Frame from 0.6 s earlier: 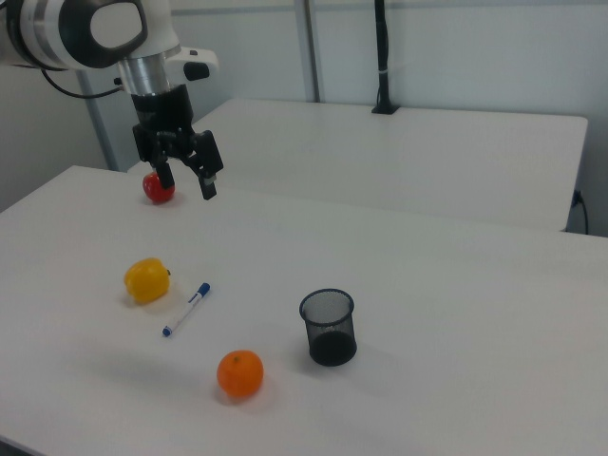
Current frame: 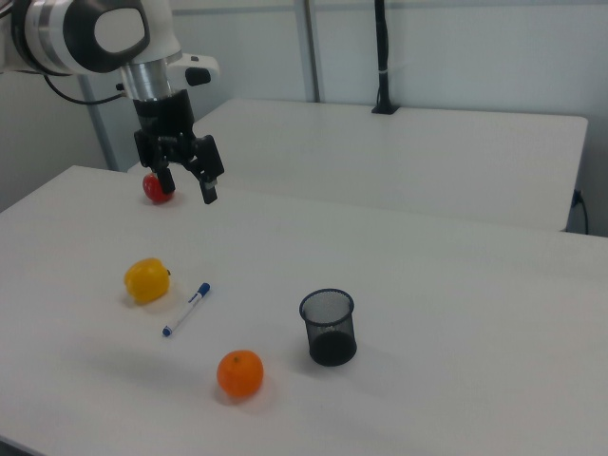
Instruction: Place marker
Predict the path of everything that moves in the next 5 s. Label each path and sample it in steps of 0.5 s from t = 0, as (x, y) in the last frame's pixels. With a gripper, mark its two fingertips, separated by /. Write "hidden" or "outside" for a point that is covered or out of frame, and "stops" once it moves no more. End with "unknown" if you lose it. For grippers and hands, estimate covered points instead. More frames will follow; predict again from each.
blue and white marker: (187, 309) (187, 309) (187, 309) (187, 309) (187, 309) (187, 309) (189, 310) (190, 309) (188, 290) (184, 252) (223, 239)
gripper: (211, 201)/(173, 192) (194, 195)/(155, 189) (197, 221)/(159, 215) (208, 262)/(171, 256) (214, 286)/(178, 280) (217, 301)/(188, 296) (211, 301)/(197, 299) (207, 300)/(201, 299) (203, 280)/(197, 279) (195, 236)/(189, 236) (245, 229)/(239, 227)

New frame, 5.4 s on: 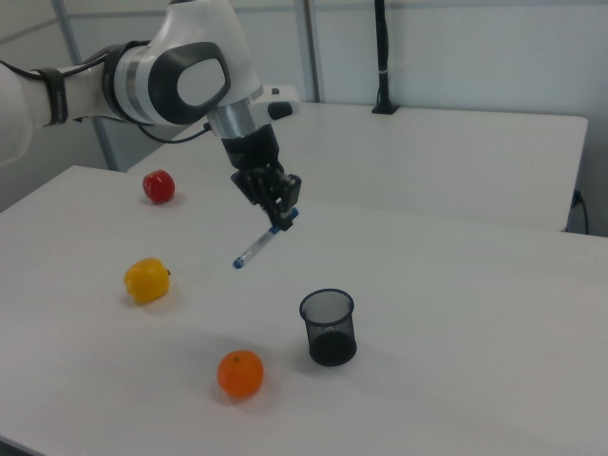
blue and white marker: (267, 237) (301, 242) (335, 247) (335, 267) (335, 287) (332, 305) (331, 317) stops
gripper: (286, 228)/(280, 227) (340, 205)/(333, 203) (354, 229)/(347, 227) (357, 261)/(350, 259) (355, 268)/(348, 266) (363, 268)/(338, 260) (356, 251)/(320, 240) (272, 214)/(235, 210) (199, 199)/(160, 198) (184, 199)/(144, 196) (187, 198)/(147, 196)

